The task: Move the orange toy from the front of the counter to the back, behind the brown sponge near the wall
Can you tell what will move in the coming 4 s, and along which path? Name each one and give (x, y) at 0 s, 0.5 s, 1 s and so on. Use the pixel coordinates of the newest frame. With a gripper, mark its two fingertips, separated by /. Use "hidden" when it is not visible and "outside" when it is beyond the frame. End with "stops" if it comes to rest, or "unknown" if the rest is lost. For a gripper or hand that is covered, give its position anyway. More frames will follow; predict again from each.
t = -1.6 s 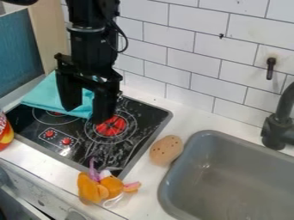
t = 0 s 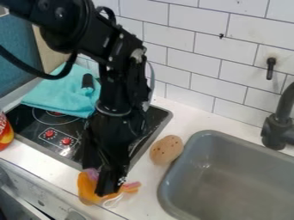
orange plush toy: (104, 186) (103, 188) (100, 188) (109, 150) (140, 132) (171, 114) (176, 113) (175, 116) (175, 118)
black robot gripper: (91, 172)/(104, 195) (92, 179)/(106, 207) (92, 183)/(102, 208) (104, 146)/(116, 169) (135, 131)/(150, 148) (166, 116)/(183, 126) (167, 109)/(188, 118) (160, 104)/(186, 113) (153, 99)/(184, 108)

